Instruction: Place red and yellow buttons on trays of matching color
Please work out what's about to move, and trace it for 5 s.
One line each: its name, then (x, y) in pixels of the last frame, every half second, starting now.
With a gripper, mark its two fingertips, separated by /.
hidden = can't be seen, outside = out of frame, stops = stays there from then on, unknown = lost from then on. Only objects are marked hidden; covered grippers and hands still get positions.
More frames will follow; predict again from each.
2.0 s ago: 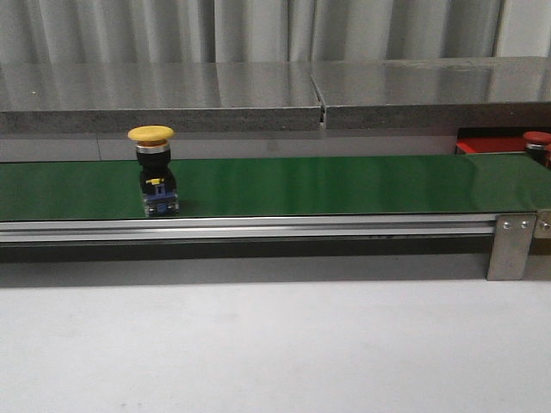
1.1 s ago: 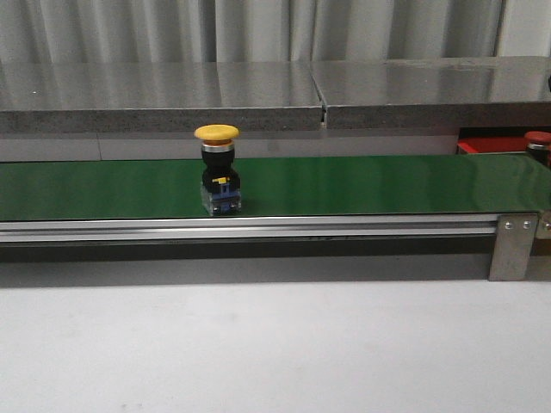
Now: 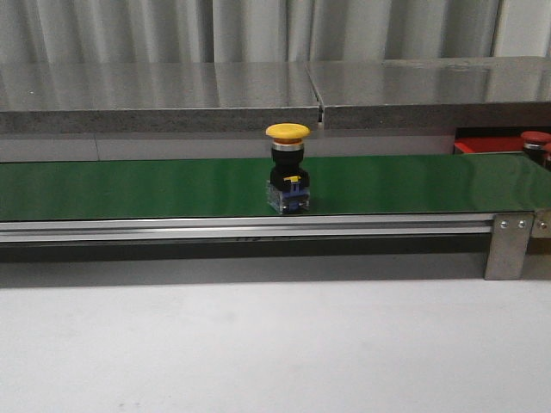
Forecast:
yellow push button: (288, 169) (321, 169) (353, 168) (385, 167) (418, 167) (450, 167) (456, 139) hidden hidden hidden hidden
robot's right gripper: outside outside (504, 60)/outside (470, 64)/(514, 72) (421, 103)/(460, 107) (432, 152)/(457, 150) (488, 77)/(516, 75) outside outside outside outside

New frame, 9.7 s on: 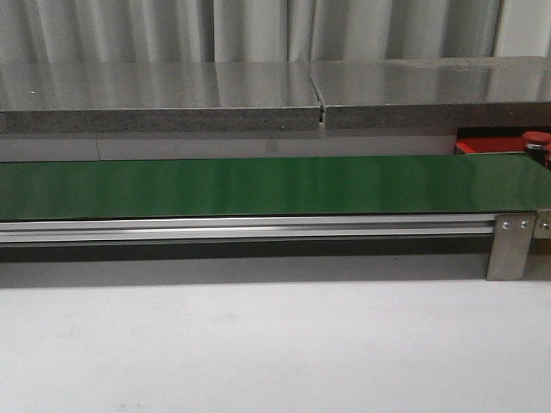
yellow push button: hidden hidden hidden hidden hidden hidden hidden hidden hidden (0, 156) (14, 155)

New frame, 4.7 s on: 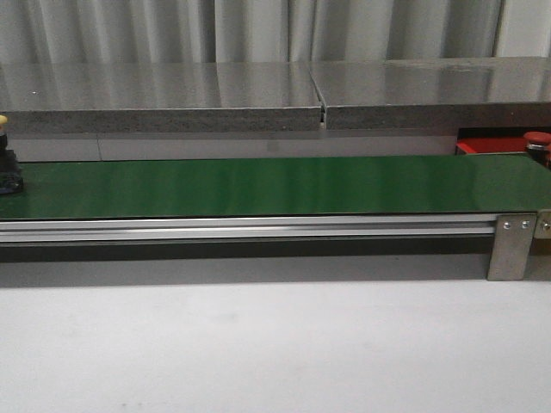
yellow push button: (0, 156) (23, 155) (47, 155) (74, 154) (100, 153) (128, 153) (155, 153) (181, 152) (207, 152) (234, 151) (262, 151)
red push button: hidden hidden hidden hidden hidden hidden hidden hidden hidden (0, 157) (21, 157)
robot's right gripper: outside outside outside outside outside outside outside outside outside outside (352, 53)/(402, 52)

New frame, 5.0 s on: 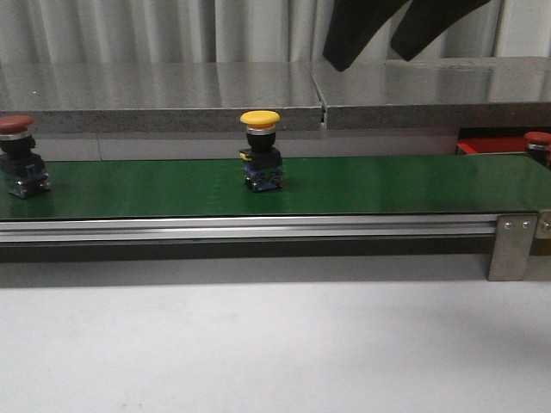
yellow push button: (262, 151) (288, 151) (305, 144) (383, 124) (479, 101) hidden hidden hidden hidden hidden hidden
red push button: (21, 157) (47, 156) (74, 155) (101, 155) (130, 155) (159, 155) (186, 154) (216, 153) (245, 153) (275, 152) (305, 152)
robot's right gripper: (352, 53)/(402, 52) (304, 116)/(349, 112) (305, 135)/(329, 131) (326, 89)/(354, 89) (511, 77)/(549, 77) outside outside outside outside outside outside

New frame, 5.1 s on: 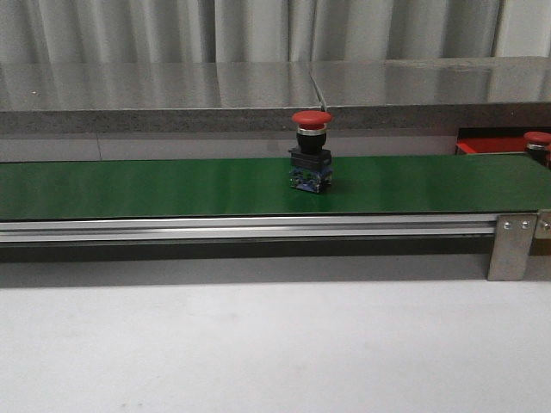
red push button: (311, 151) (339, 151) (366, 150) (386, 145) (395, 134) (449, 69) hidden hidden hidden hidden hidden
robot's right gripper: outside (515, 71)/outside (408, 112)/(451, 106) (383, 140)/(414, 132) (384, 122)/(404, 117) (468, 50)/(498, 50) outside outside outside outside outside

